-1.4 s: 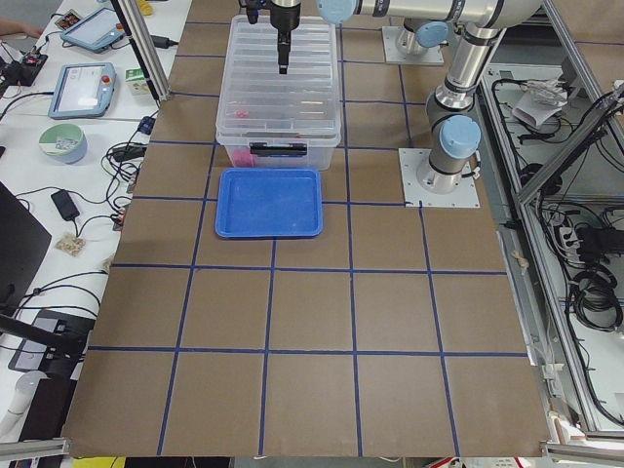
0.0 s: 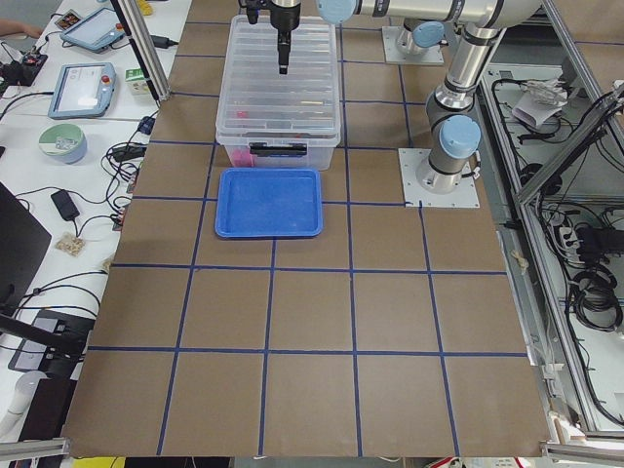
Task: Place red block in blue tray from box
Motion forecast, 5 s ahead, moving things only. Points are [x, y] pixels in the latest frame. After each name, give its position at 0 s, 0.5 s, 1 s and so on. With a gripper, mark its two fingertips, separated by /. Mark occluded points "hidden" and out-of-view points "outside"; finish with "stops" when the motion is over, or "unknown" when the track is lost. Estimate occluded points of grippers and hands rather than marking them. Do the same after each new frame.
clear plastic box lid: [280, 74] [280, 67] [281, 60] [281, 52] [282, 43] stops
robot's left gripper: [283, 74]/[284, 55] [283, 74]/[283, 55] [283, 74]/[283, 55] [283, 74]/[283, 55] [283, 74]/[283, 55] [283, 74]/[283, 55] [283, 74]/[283, 55] [283, 74]/[283, 55] [285, 85]/[286, 66] [291, 115]/[289, 95] [298, 132]/[290, 115]
robot's right gripper: [283, 17]/[282, 3] [281, 25]/[281, 11] [278, 16]/[278, 1] [278, 6]/outside outside outside outside outside outside outside outside

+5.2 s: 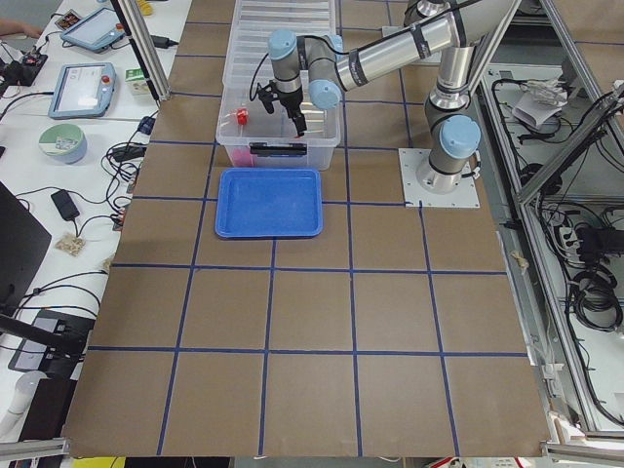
red block: [296, 139] [296, 139] [296, 139] hidden hidden [294, 141] [284, 154] [274, 167] [271, 186] [272, 196] [273, 199]
robot's left gripper: [301, 136]/[291, 119] [303, 143]/[292, 126] [304, 148]/[294, 132] [301, 152]/[293, 138] [296, 152]/[292, 144] [290, 140]/[286, 133] [278, 115]/[275, 107] [271, 160]/[270, 151] [271, 198]/[271, 189] [274, 204]/[274, 195] [267, 196]/[268, 171]

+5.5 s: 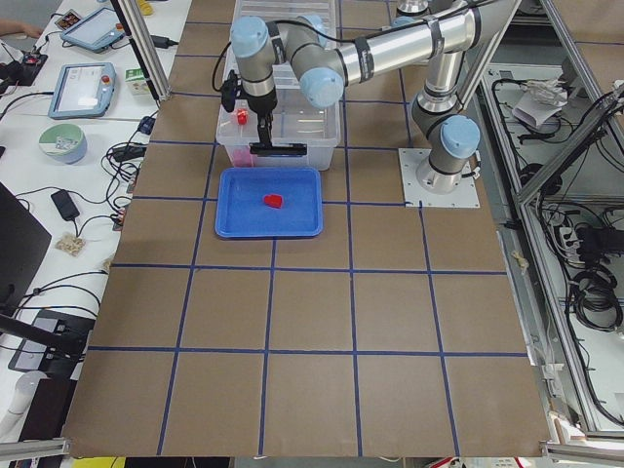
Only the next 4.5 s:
clear plastic box lid: [283, 39] [282, 45] [282, 51] [282, 57] [281, 65] [281, 74] stops
robot's left gripper: [269, 146]/[270, 122] [287, 95]/[287, 74] [293, 77]/[293, 57] stops
robot's right gripper: outside outside [290, 1]/outside [289, 11]/outside [289, 18]/[290, 7] [289, 21]/[290, 9] [284, 9]/outside outside outside outside

